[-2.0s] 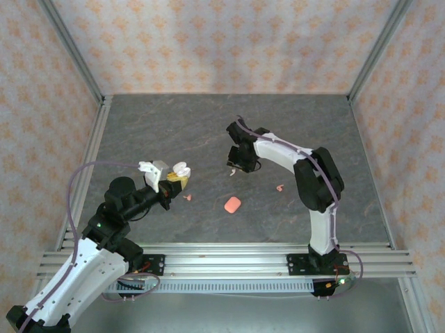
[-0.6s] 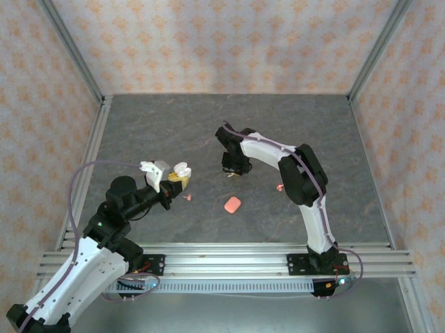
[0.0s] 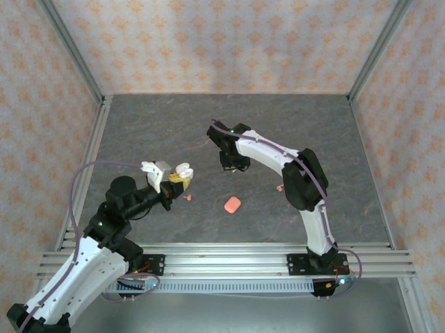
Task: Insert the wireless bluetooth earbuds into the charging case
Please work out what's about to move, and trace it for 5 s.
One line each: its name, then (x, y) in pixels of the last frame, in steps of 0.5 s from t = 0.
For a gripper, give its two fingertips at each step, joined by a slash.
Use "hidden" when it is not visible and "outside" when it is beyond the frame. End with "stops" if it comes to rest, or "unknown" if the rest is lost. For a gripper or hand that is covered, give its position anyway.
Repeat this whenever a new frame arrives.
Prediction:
white charging case: (185, 171) (194, 168) (195, 161) (195, 159) (196, 158) (197, 159) (198, 160) hidden hidden hidden hidden
robot's left gripper: (186, 177)/(187, 178) (194, 174)/(195, 174) (198, 166)/(199, 167) (199, 163)/(199, 164) (201, 164)/(201, 165) (201, 164)/(201, 164) (201, 165)/(202, 166) stops
robot's right gripper: (235, 167)/(238, 166) (227, 142)/(231, 140) (208, 148)/(212, 145) (202, 156)/(205, 153) (199, 153)/(202, 150) (199, 153)/(202, 150) (198, 156)/(201, 153) (195, 161)/(198, 157) (196, 162)/(201, 156) (196, 161)/(202, 157) (197, 161)/(205, 156)

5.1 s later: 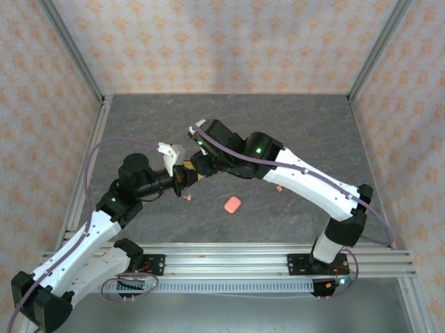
white charging case: hidden hidden (202, 161) (202, 161) (202, 161) (203, 160) (204, 157) (206, 155) (208, 152) stops
robot's left gripper: (203, 167)/(203, 167) (203, 166)/(204, 167) (204, 167)/(205, 168) (205, 167)/(205, 168) (205, 167)/(205, 168) (205, 168)/(206, 169) (206, 165)/(206, 166) (209, 161)/(209, 161) stops
robot's right gripper: (197, 161)/(206, 155) (197, 161)/(207, 155) (204, 157)/(213, 153) (199, 163)/(208, 159) (201, 161)/(206, 159) (203, 163)/(208, 161) (203, 161)/(209, 158) (207, 159)/(216, 154) (212, 151)/(221, 147) (207, 153)/(215, 149) (207, 156)/(213, 153)

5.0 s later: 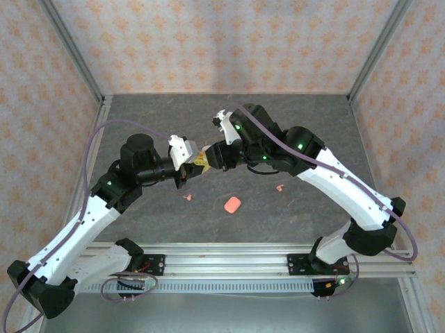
white charging case: (209, 153) (210, 152) (210, 152) (210, 152) (210, 152) (210, 152) (210, 152) (211, 151) (210, 157) (210, 162) (212, 162)
white earbud: hidden hidden (208, 153) (208, 153) (207, 153) (207, 153) (207, 154) (208, 153) (208, 159) (208, 163) (210, 163)
robot's right gripper: (207, 156)/(213, 153) (210, 154)/(214, 152) (214, 157)/(217, 155) (212, 155)/(218, 152) (205, 152)/(211, 149) (208, 151)/(211, 150) (213, 154)/(215, 153) (215, 151)/(223, 148) (262, 133)/(270, 135) (278, 154)/(285, 159) (276, 146)/(284, 150)

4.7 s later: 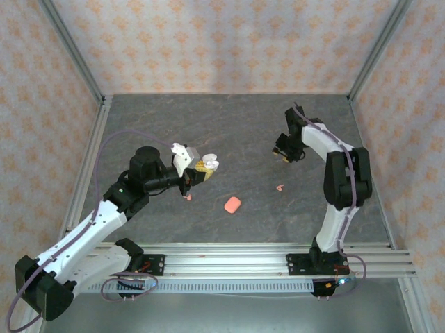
white earbud: hidden (277, 148) (277, 148) (277, 148) (274, 152) (266, 163) (260, 173) (260, 174) stops
robot's right gripper: (277, 154)/(284, 158) (277, 147)/(284, 152) (277, 148)/(284, 153) (277, 145)/(285, 149) (275, 144)/(280, 147) (270, 150)/(274, 151) (251, 168)/(257, 168) (257, 163)/(264, 164) (256, 170)/(264, 171) (254, 175)/(261, 177) (254, 168)/(261, 170)

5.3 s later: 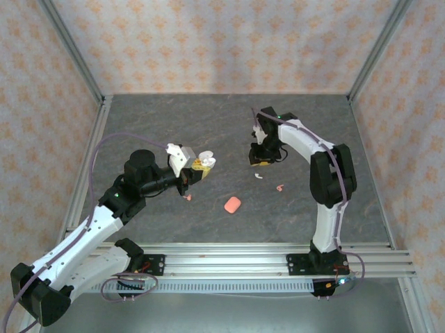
white charging case: (207, 160) (207, 160) (207, 160) (207, 160) (206, 160) (207, 156) (209, 151) stops
white earbud: (205, 161) (205, 161) (205, 161) (205, 161) (204, 161) (205, 157) (206, 152) stops
white earbud: (258, 176) (258, 176) (258, 176) (258, 178) (255, 169) (247, 144) (233, 133) (218, 138) (213, 146) stops
robot's left gripper: (207, 165)/(207, 166) (207, 165)/(207, 166) (207, 165)/(207, 166) (206, 166)/(207, 167) (205, 166)/(206, 167) (207, 162)/(207, 163) (210, 158)/(211, 159) (210, 155)/(210, 156) stops
robot's right gripper: (253, 164)/(260, 164) (251, 169)/(259, 167) (254, 177)/(260, 174) (257, 176)/(260, 175) (255, 175)/(257, 175) (251, 139)/(252, 139) (234, 126)/(234, 126) (220, 134)/(221, 134) (216, 141)/(216, 141) stops

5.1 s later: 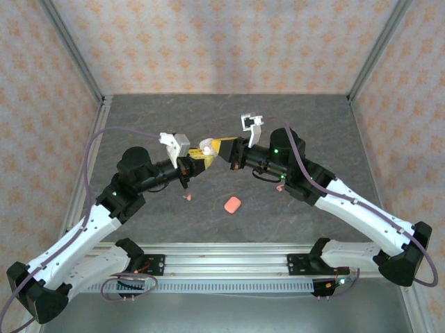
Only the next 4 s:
white charging case: (209, 148) (209, 148) (209, 148) (209, 148) (212, 151) (217, 154) (218, 153) (217, 149) (216, 145)
robot's left gripper: (210, 154)/(210, 155) (210, 154)/(210, 155) (210, 155)/(210, 155) (210, 154)/(210, 155) (213, 158)/(214, 159) (217, 160)/(217, 161) (218, 158)/(218, 158) (218, 154)/(218, 155) (215, 148)/(216, 149)
robot's right gripper: (215, 143)/(215, 143) (213, 146)/(216, 145) (210, 148)/(218, 145) (216, 142)/(226, 139) (216, 135)/(221, 135) (218, 146)/(222, 146) (227, 143)/(237, 141) (228, 133)/(242, 135) (219, 130)/(229, 140)

